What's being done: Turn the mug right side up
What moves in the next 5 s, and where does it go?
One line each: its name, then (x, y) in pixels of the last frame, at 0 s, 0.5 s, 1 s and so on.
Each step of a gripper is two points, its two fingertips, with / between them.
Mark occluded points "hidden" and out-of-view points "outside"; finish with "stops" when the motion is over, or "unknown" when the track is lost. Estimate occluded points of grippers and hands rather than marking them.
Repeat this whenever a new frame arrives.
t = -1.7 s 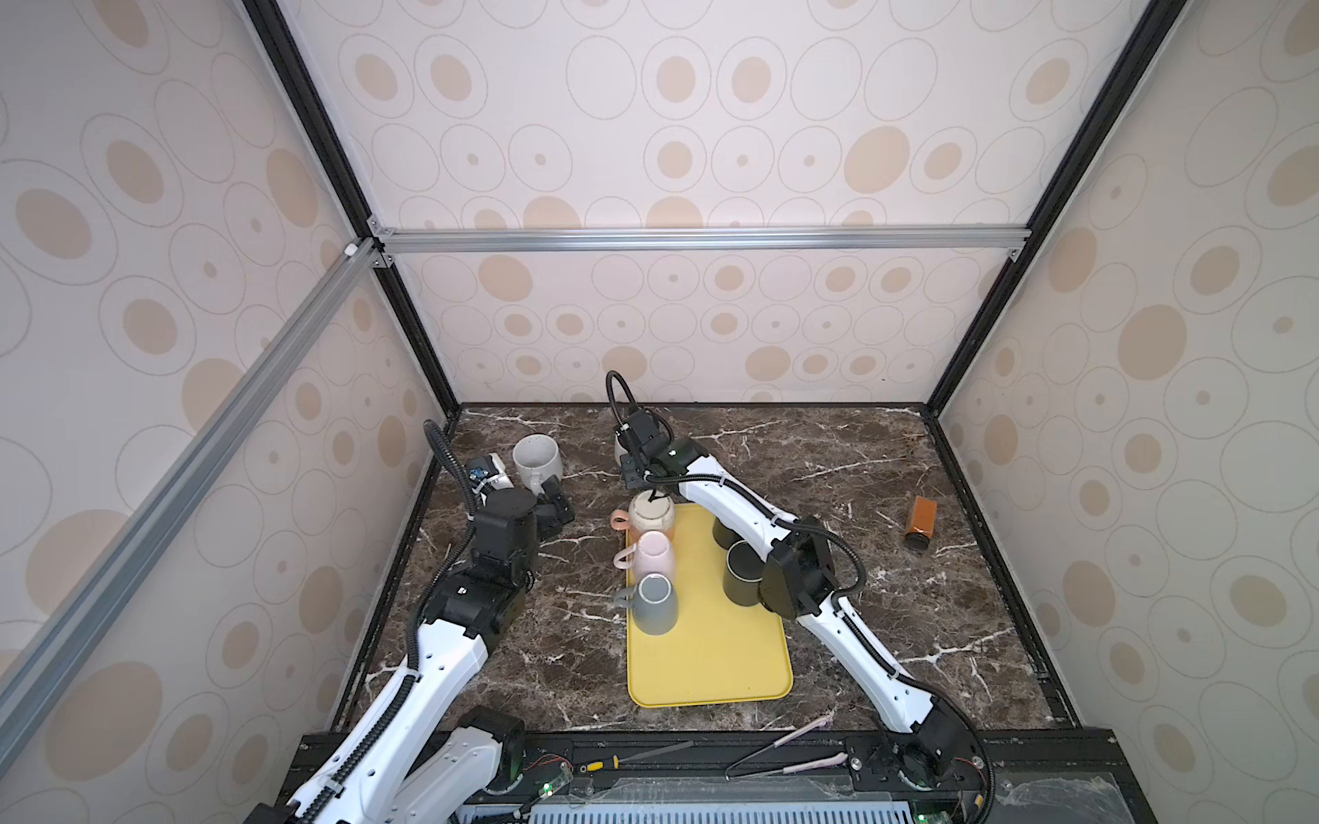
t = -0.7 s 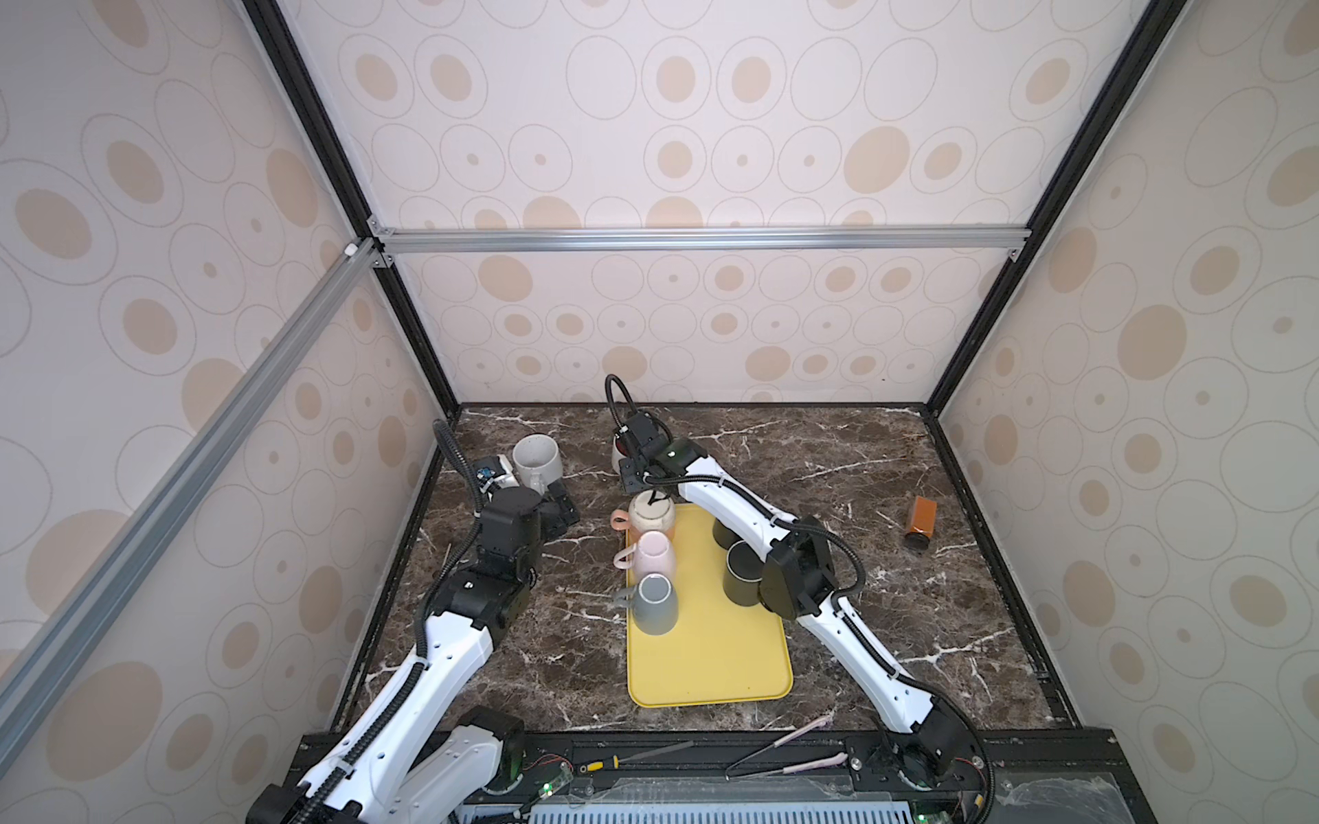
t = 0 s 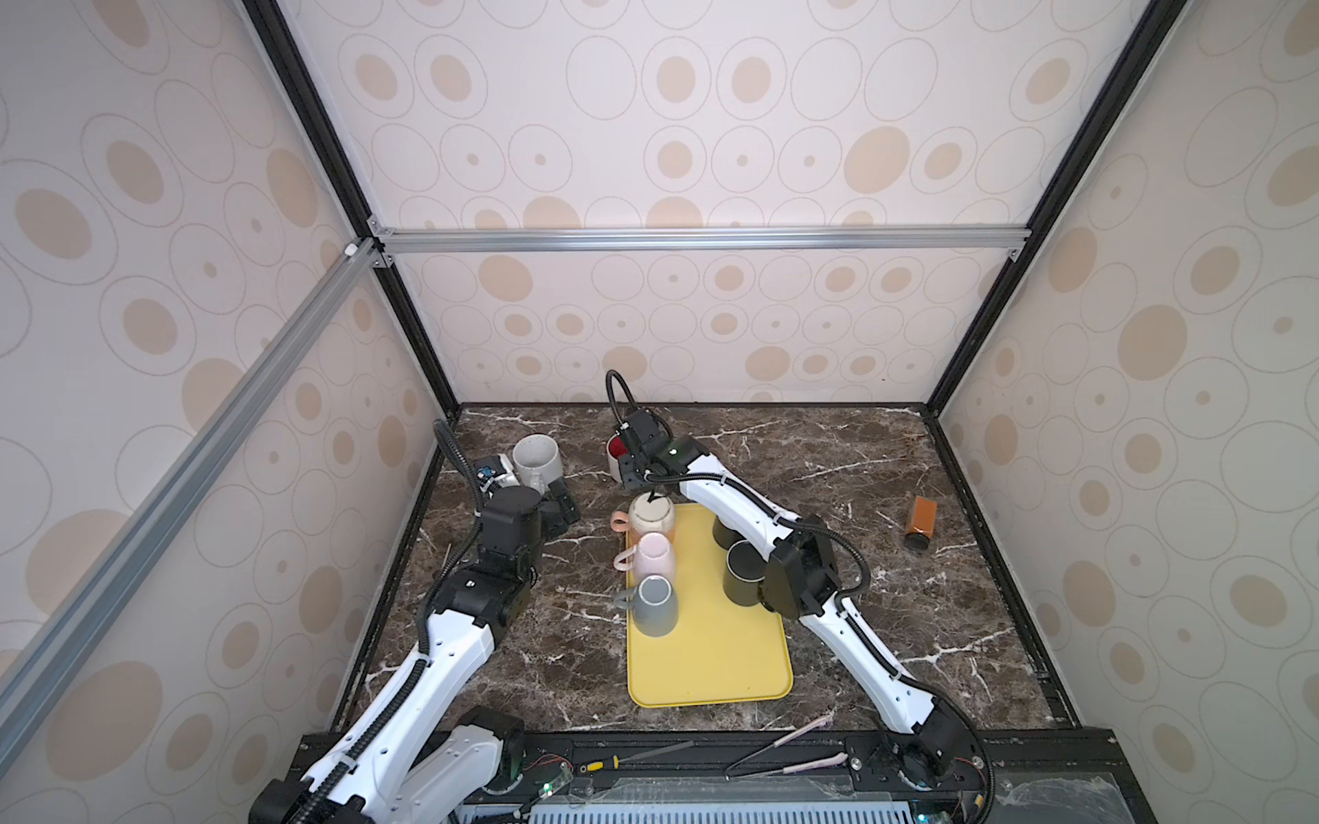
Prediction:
robot's left gripper: (515, 504)/(562, 480) (524, 509)/(569, 487) (581, 467)/(601, 458) (630, 470)/(652, 463) (634, 471)/(651, 466) (632, 473)/(643, 471) (629, 471)/(634, 470) (618, 476)/(623, 475) (600, 484)/(605, 483) (598, 484)/(603, 483) (585, 474)/(609, 471)
robot's right gripper: (629, 469)/(642, 466) (623, 462)/(637, 459) (683, 420)/(697, 419) (717, 432)/(730, 432) (732, 420)/(744, 421) (731, 428)/(743, 430) (730, 427)/(741, 428) stops

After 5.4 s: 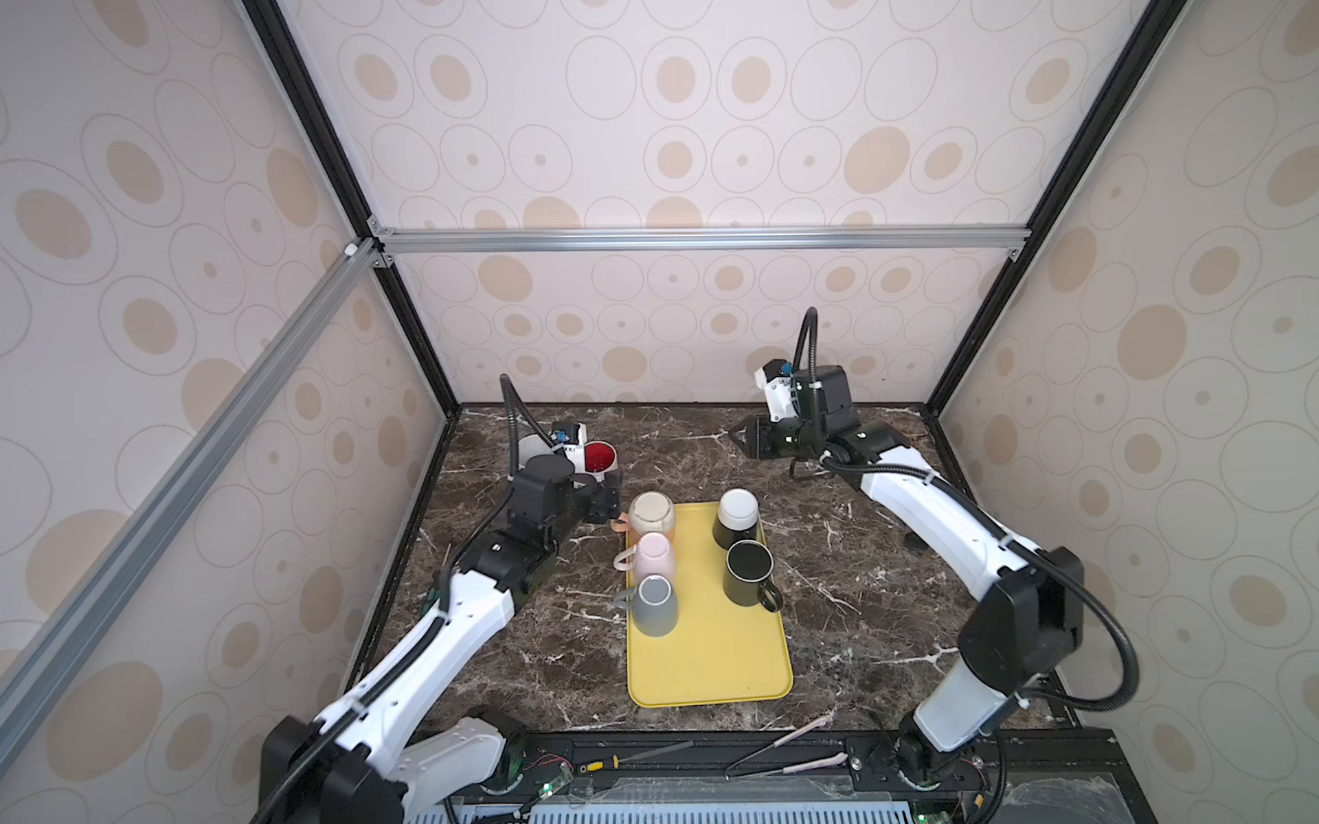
gray mug: (653, 604) (653, 604) (653, 604) (653, 604) (653, 604) (658, 608) (662, 608) (667, 609) (673, 611) (678, 608) (684, 597)
robot's left gripper: (578, 472)/(623, 474) (598, 527)/(636, 547) (600, 551)/(626, 586) (619, 573)/(634, 613) (636, 590)/(645, 625) (640, 594)/(648, 623) (643, 597)/(650, 619) (649, 610)/(655, 625) (653, 616)/(655, 622) (658, 620)/(659, 624) (666, 607)/(667, 611)
robot's right gripper: (728, 434)/(744, 433) (722, 488)/(742, 471) (733, 495)/(752, 478) (737, 493)/(757, 476) (738, 488)/(758, 472) (738, 489)/(758, 472) (738, 488)/(758, 472) (739, 487)/(760, 471) (740, 486)/(761, 471) (743, 484)/(762, 473) (743, 488)/(756, 483)

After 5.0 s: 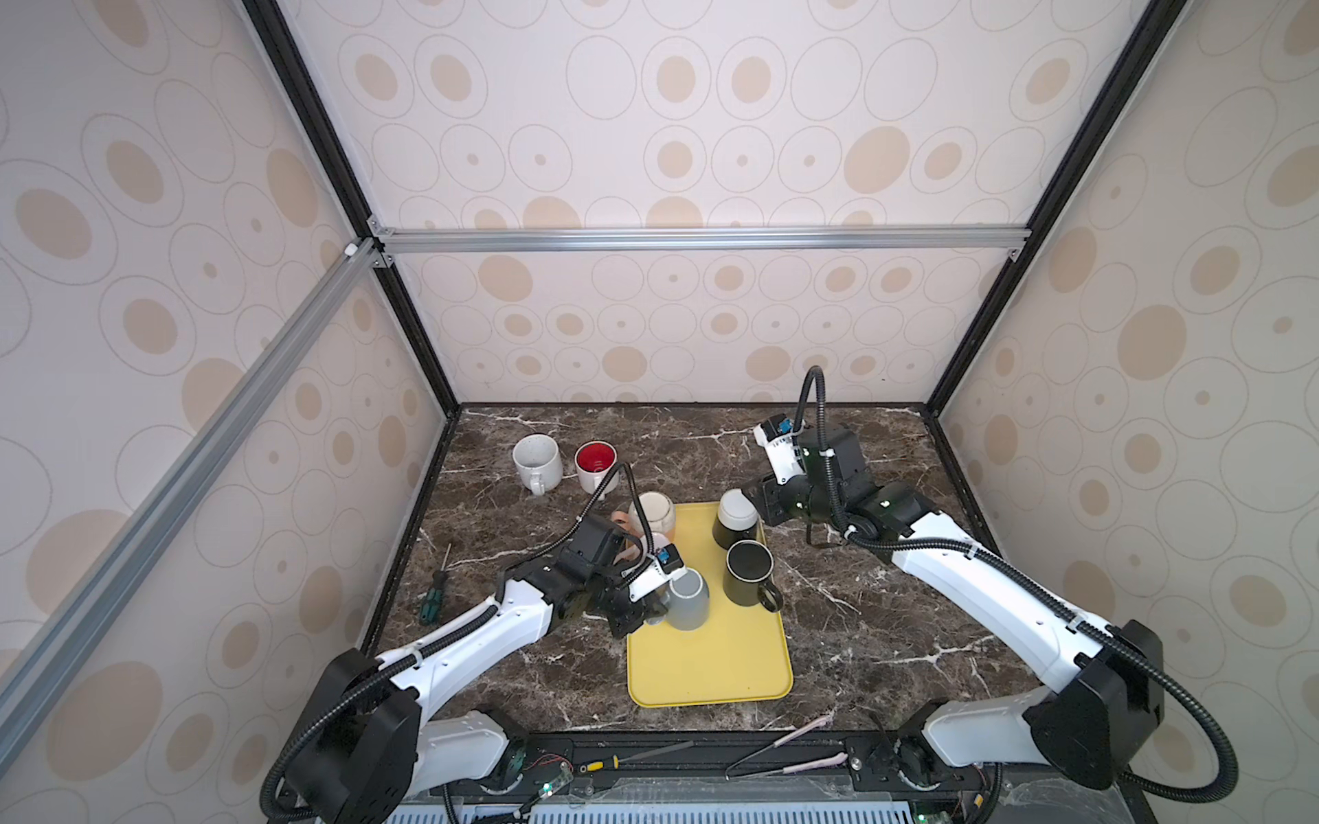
gray mug: (684, 597) (690, 494) (685, 430) (668, 395) (668, 392) (669, 393) (661, 390) (647, 390) (621, 398) (627, 396) (635, 393)
robot's left gripper: (666, 607)/(667, 611) (670, 519)/(673, 523) (688, 455)/(691, 457) (664, 428)/(665, 429) (662, 428)/(663, 430) (665, 428)/(666, 429) (665, 428)/(665, 429) (642, 420)/(645, 420) (615, 433)/(619, 433) (618, 429)/(621, 429) (636, 427)/(637, 427)
robot's right gripper: (743, 488)/(756, 483) (764, 460)/(780, 455) (760, 428)/(769, 425) (731, 428)/(732, 428) (708, 436)/(707, 436) (691, 434)/(690, 433) (675, 430)/(674, 430) (659, 423)/(660, 424) (631, 434)/(633, 436) (639, 432)/(639, 434) (660, 428)/(660, 431)

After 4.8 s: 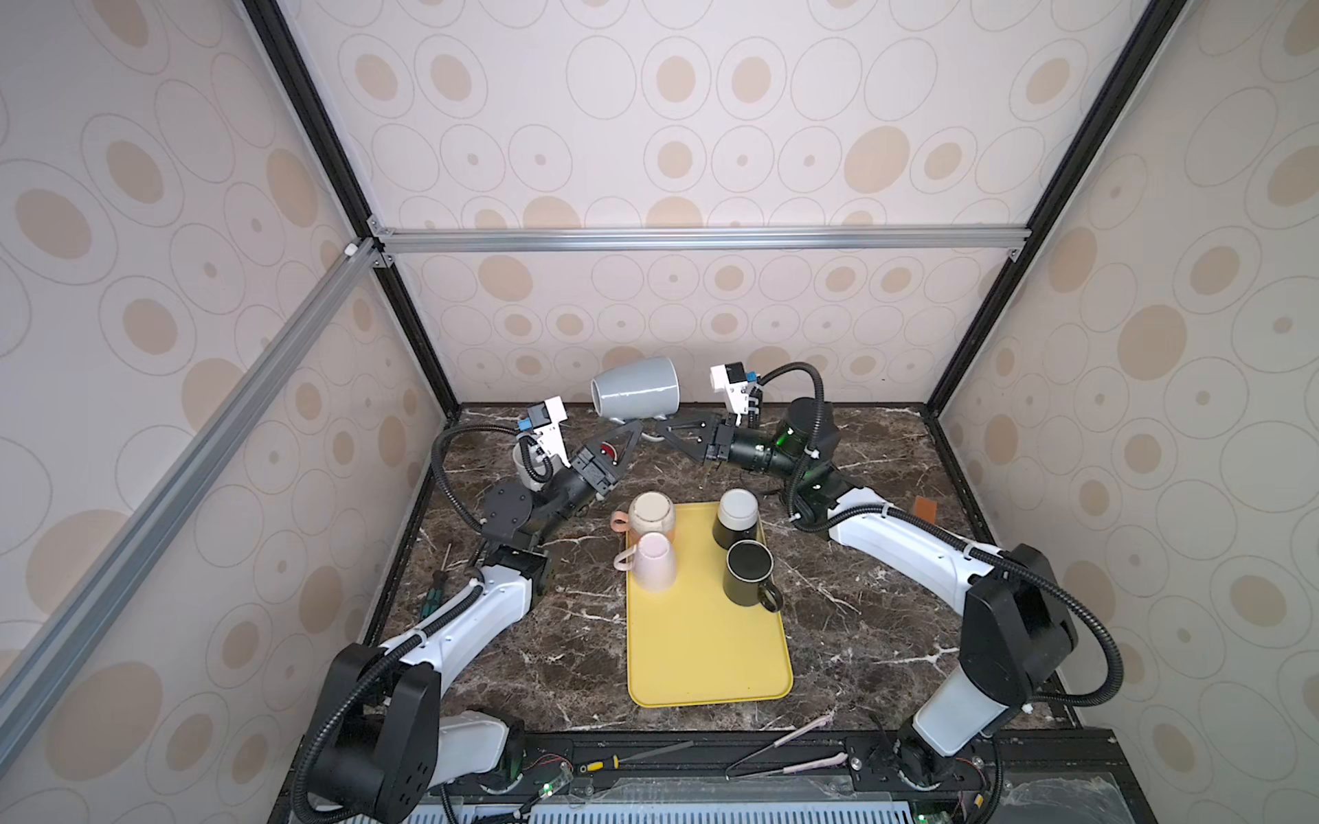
gray mug: (637, 393) (632, 394) (628, 404) (628, 404) (630, 401) (636, 398) (635, 395) (638, 394) (642, 408) (640, 434) (639, 443)
robot's left gripper: (636, 425)/(637, 425) (632, 425)/(633, 425) (630, 437)/(631, 435) (630, 432)/(631, 431) (633, 430)/(633, 429) (641, 430)/(641, 429) (645, 432)/(645, 429) (581, 442)/(618, 427) (537, 470)/(580, 450) (518, 476)/(565, 455) (526, 483)/(573, 463)
robot's right gripper: (659, 429)/(659, 430) (669, 414)/(667, 418) (686, 394)/(683, 394) (667, 418)/(668, 426) (661, 422)/(662, 429) (649, 436)/(650, 441) (650, 431)/(650, 433) (646, 409)/(648, 411) (637, 430)/(642, 429) (637, 459)/(642, 457) (642, 464)/(647, 463)

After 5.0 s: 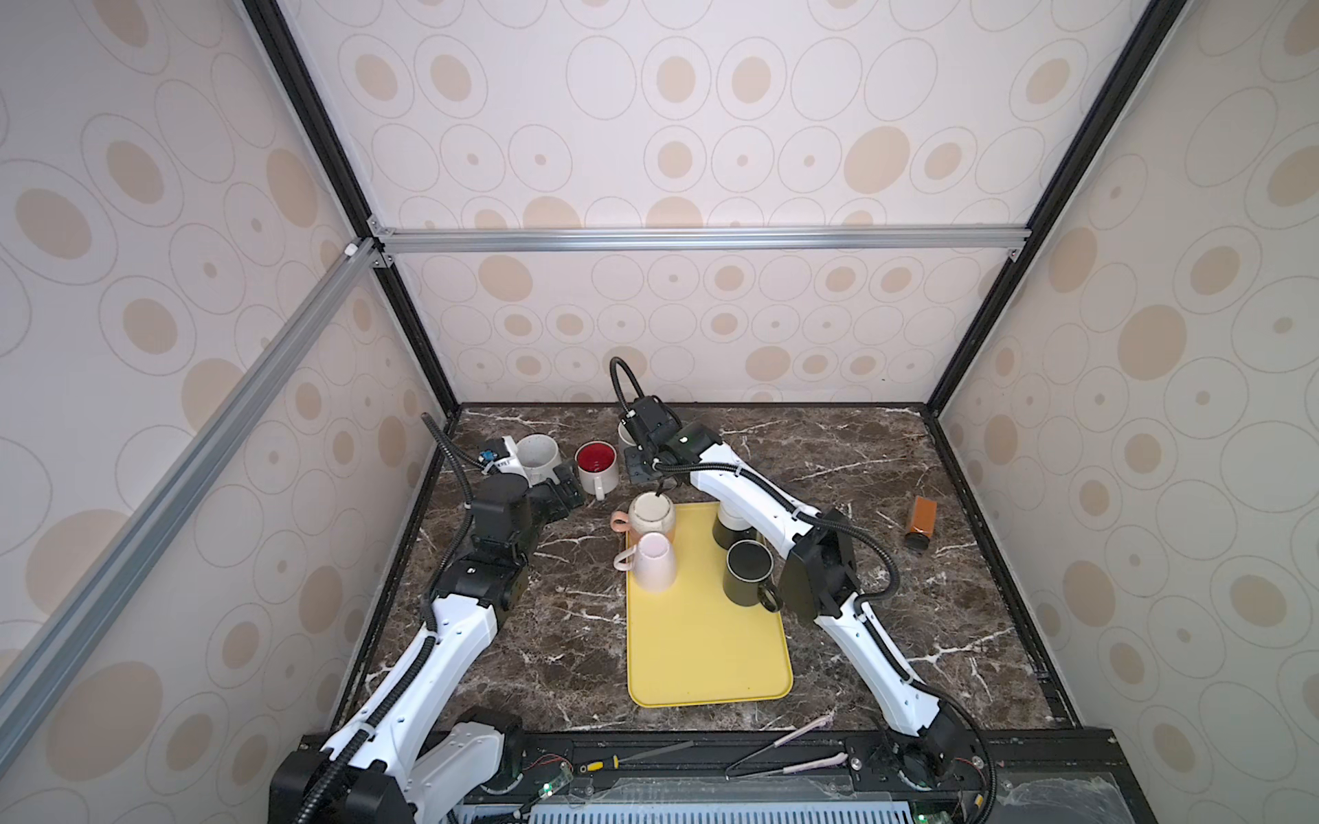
robot's left gripper: (525, 482)/(572, 462) (533, 484)/(579, 464) (536, 486)/(581, 467) (538, 486)/(583, 468) (540, 486)/(585, 468) (542, 486)/(586, 469) (617, 506)/(665, 505) (624, 515)/(670, 520) (626, 528)/(669, 533) stops
robot's right gripper: (641, 463)/(646, 462) (648, 468)/(653, 467) (648, 478)/(653, 477) (639, 475)/(649, 474) (642, 478)/(655, 477) (652, 464)/(669, 460) (748, 520)/(776, 506) (778, 570)/(803, 556) (778, 592)/(803, 575) (769, 596)/(790, 581) (764, 597)/(778, 587)

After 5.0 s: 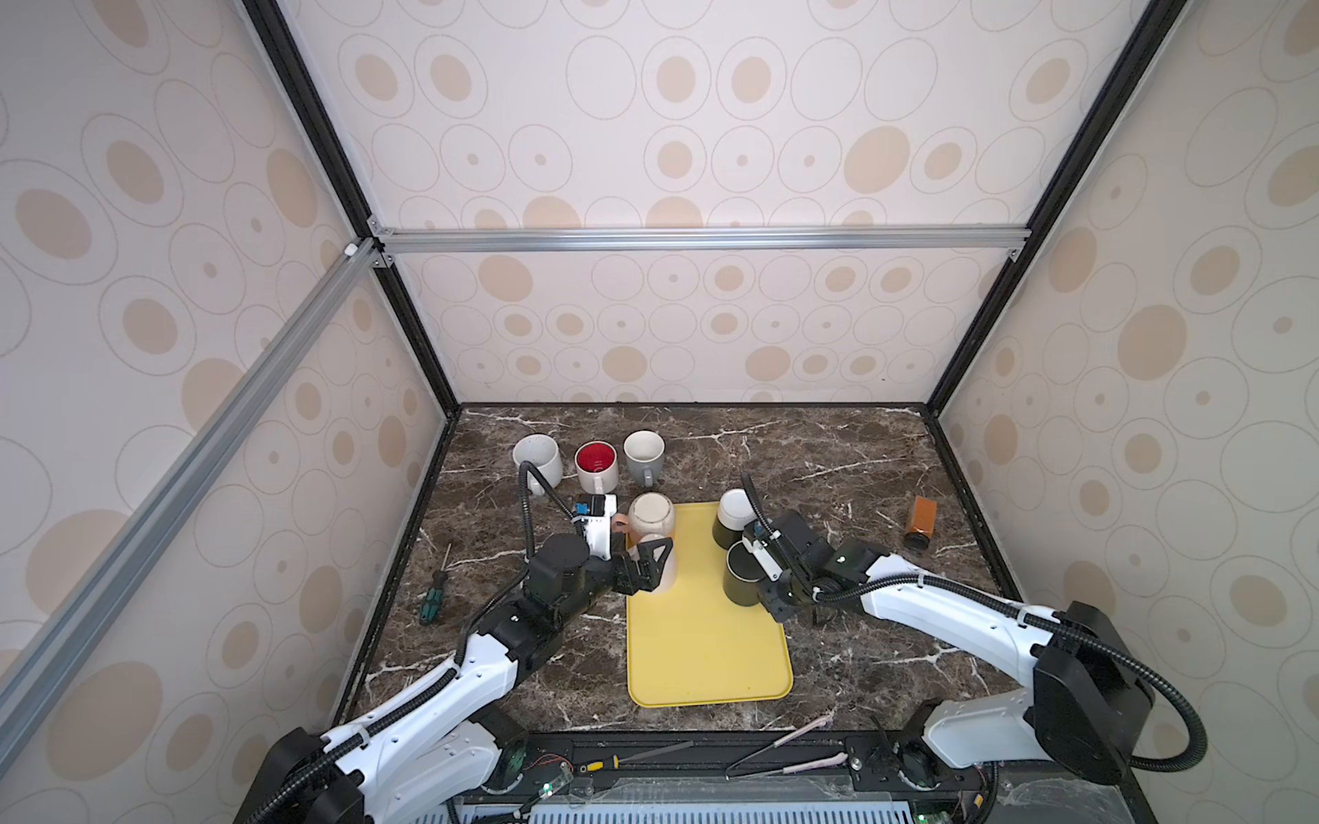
black mug: (748, 573) (750, 571) (752, 569) (738, 539) (715, 489) (692, 439) (680, 444) (683, 435) (688, 423) (695, 390) (709, 394)
robot's left gripper: (626, 536)/(669, 541) (628, 538)/(670, 542) (628, 538)/(670, 542) (637, 516)/(667, 519) (666, 501)/(673, 504) (676, 489)/(676, 491) (681, 481)/(681, 481) (684, 480)/(684, 480) (687, 468)/(687, 468) (696, 424)/(698, 423) (700, 402)/(707, 401)
robot's right gripper: (764, 597)/(778, 587) (765, 596)/(772, 591) (770, 601)/(775, 598) (761, 549)/(768, 546) (728, 483)/(732, 481) (702, 475)/(704, 475) (690, 481)/(693, 481) (690, 481)/(692, 480) (687, 487)/(696, 483) (727, 500)/(743, 496) (772, 498)/(797, 497)

